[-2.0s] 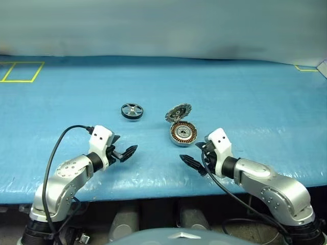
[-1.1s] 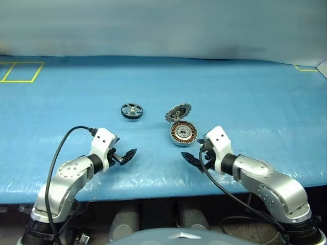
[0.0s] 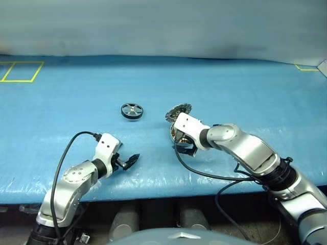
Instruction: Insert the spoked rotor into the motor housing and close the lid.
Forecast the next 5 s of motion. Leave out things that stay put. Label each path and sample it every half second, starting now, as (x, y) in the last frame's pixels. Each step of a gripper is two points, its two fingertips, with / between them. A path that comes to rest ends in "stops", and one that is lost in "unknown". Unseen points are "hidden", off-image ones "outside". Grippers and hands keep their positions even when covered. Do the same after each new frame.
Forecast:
motor housing with copper coils: (183, 134) (182, 133) (175, 134) (160, 139) (145, 143) stops
round metal motor lid: (178, 113) (177, 113) (171, 114) (153, 117) (134, 121) (139, 120) stops
left gripper: (139, 154)/(123, 143) (139, 155)/(123, 144) (139, 155)/(123, 144) (138, 156)/(121, 145) (137, 157)/(120, 146) (138, 157)/(121, 146) (143, 153)/(127, 139) (147, 159)/(130, 145) (146, 160)/(130, 146) (146, 161)/(129, 147) (139, 163)/(123, 149)
right gripper: (172, 147)/(183, 128) (174, 144)/(181, 127) (165, 141)/(175, 127) (150, 147)/(159, 131) (134, 153)/(142, 135) (155, 148)/(167, 131) (175, 119)/(182, 112) (172, 115)/(176, 113) (177, 123)/(179, 122) (182, 134)/(184, 133) (158, 134)/(160, 132)

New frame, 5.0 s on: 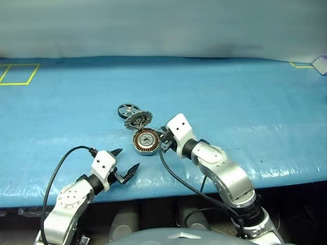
right gripper: (158, 134)/(160, 132) (147, 140)/(148, 138) (146, 140)/(147, 139) (145, 140)/(147, 138) (144, 141)/(149, 137) (147, 139)/(149, 137) (145, 139)/(147, 137) (145, 139)/(147, 137) (145, 139)/(147, 137) (143, 142)/(145, 140) (143, 133)/(145, 131)

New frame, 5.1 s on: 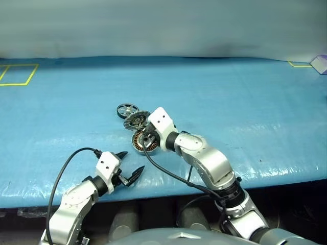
left gripper: (145, 165)/(128, 152) (145, 165)/(128, 151) (132, 153)/(115, 142) (121, 128)/(104, 119) (128, 110)/(116, 97) (130, 109)/(121, 96) (131, 110)/(122, 97) (131, 111)/(122, 99) (131, 112)/(121, 100) (129, 115)/(120, 104) (127, 115)/(122, 108)
right gripper: (143, 132)/(145, 130) (143, 138)/(145, 136) (150, 144)/(152, 142) (160, 147)/(162, 145) (167, 148)/(168, 146) stops

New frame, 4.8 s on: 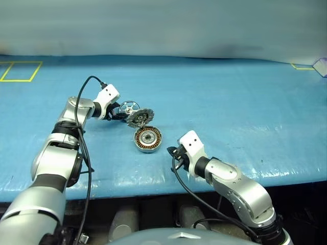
spoked rotor: (129, 110) (133, 112) (133, 112) (134, 112) (134, 112) (134, 112) (133, 112) (132, 113) (133, 115) (116, 131) (140, 149)
left gripper: (128, 116)/(121, 105) (124, 113)/(123, 111) (122, 110)/(120, 108) (131, 109)/(125, 100) (134, 114)/(131, 103) (131, 117)/(127, 105) (130, 116)/(126, 105) (131, 120)/(129, 107) (130, 119)/(130, 111) (112, 132)/(114, 126) (133, 150)/(137, 142)

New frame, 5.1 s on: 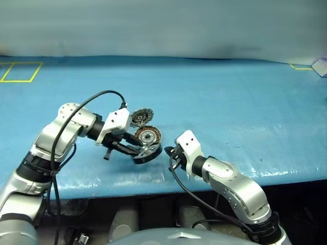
spoked rotor: (147, 153) (156, 137) (150, 133) (148, 135) (149, 135) (149, 135) (148, 135) (148, 134) (148, 135) (148, 138) (148, 138)
left gripper: (139, 154)/(144, 145) (149, 138)/(152, 130) (144, 135)/(147, 128) (142, 137)/(145, 130) (143, 137)/(146, 131) (143, 137)/(146, 131) (142, 137)/(145, 130) (143, 137)/(146, 130) (143, 138)/(146, 131) (150, 149)/(152, 129) (164, 127)/(163, 125)
right gripper: (164, 149)/(166, 146) (169, 154)/(171, 152) (170, 153)/(171, 151) (172, 152)/(173, 150) (172, 151)/(174, 150) (173, 152)/(174, 151) (172, 151)/(174, 150) (172, 151)/(174, 150) (173, 151)/(174, 150) (173, 151)/(174, 150) (171, 144)/(173, 143)

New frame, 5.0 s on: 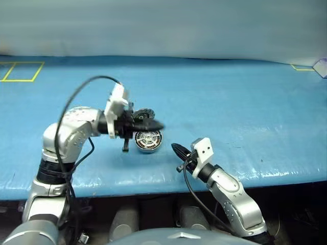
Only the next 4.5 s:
round metal motor lid: (141, 118) (141, 118) (147, 131) (148, 138) stops
left gripper: (164, 127)/(163, 125) (137, 105)/(136, 103) (153, 125)/(152, 122) (154, 142)/(153, 140) (145, 147)/(144, 145) (135, 150)/(133, 148) (132, 148)/(130, 146) (130, 148)/(129, 146) (132, 149)/(130, 147) (126, 137)/(125, 136)
right gripper: (171, 144)/(173, 143) (168, 145)/(169, 143) (172, 149)/(173, 148) (173, 143)/(175, 141) (154, 137)/(155, 135) (133, 140)/(135, 138) stops

